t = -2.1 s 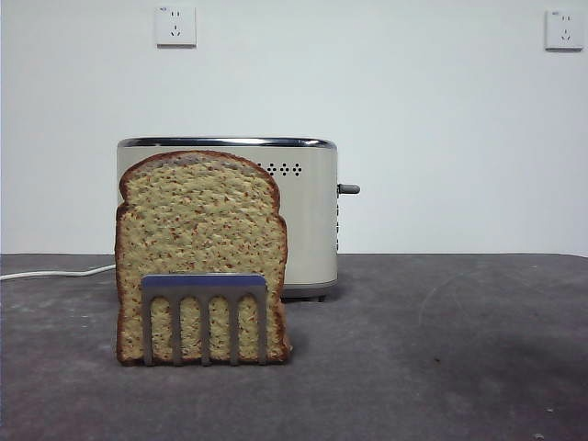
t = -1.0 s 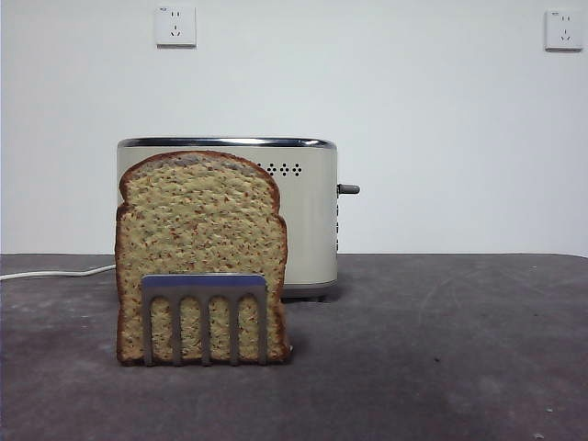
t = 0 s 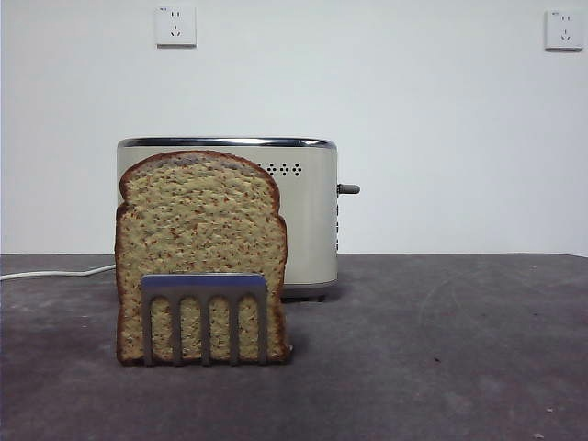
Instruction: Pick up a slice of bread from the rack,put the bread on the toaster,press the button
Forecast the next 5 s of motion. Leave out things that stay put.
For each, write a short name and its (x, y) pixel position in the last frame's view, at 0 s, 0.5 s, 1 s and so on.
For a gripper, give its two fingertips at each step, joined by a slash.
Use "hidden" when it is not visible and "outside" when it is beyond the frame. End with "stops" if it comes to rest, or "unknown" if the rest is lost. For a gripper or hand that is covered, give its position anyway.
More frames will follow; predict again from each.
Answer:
slice of bread: (201, 259) (201, 259) (201, 259) (201, 259) (201, 259) (205, 242) (218, 91) (222, 25) (222, 83) (225, 119) (232, 152)
left gripper: outside outside outside (185, 95)/(192, 93) (199, 178)/(216, 173) (212, 161)/(216, 159) (217, 48)/(220, 46) outside (221, 33)/(225, 32) (227, 74)/(230, 72) (229, 98)/(234, 96)

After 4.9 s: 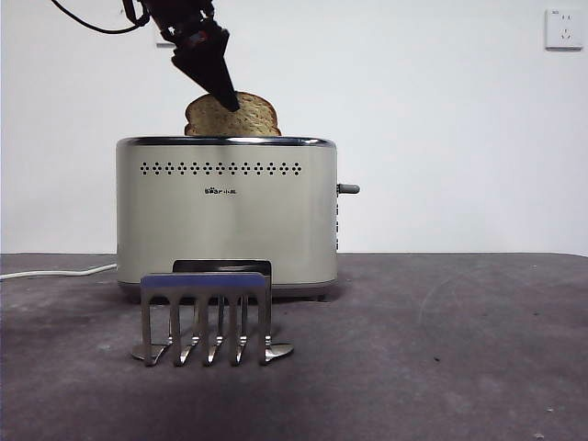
slice of bread: (232, 152) (232, 152) (232, 152) (232, 152) (232, 152) (234, 173) (233, 189) (233, 187) (231, 152) stops
gray toaster lever: (349, 189) (349, 189) (349, 189) (349, 189) (349, 189) (350, 209) (349, 223) (349, 221) (349, 189) stops
left gripper: (234, 110)/(237, 108) (197, 28)/(219, 28) outside outside outside outside outside outside outside outside outside
right gripper: outside (448, 36)/(446, 32) (391, 105)/(390, 102) (352, 157)/(351, 154) (352, 178)/(351, 176) (345, 202)/(345, 199) (346, 217)/(345, 214) (348, 208)/(347, 205) (392, 69)/(390, 66) (450, 7)/(447, 4) outside

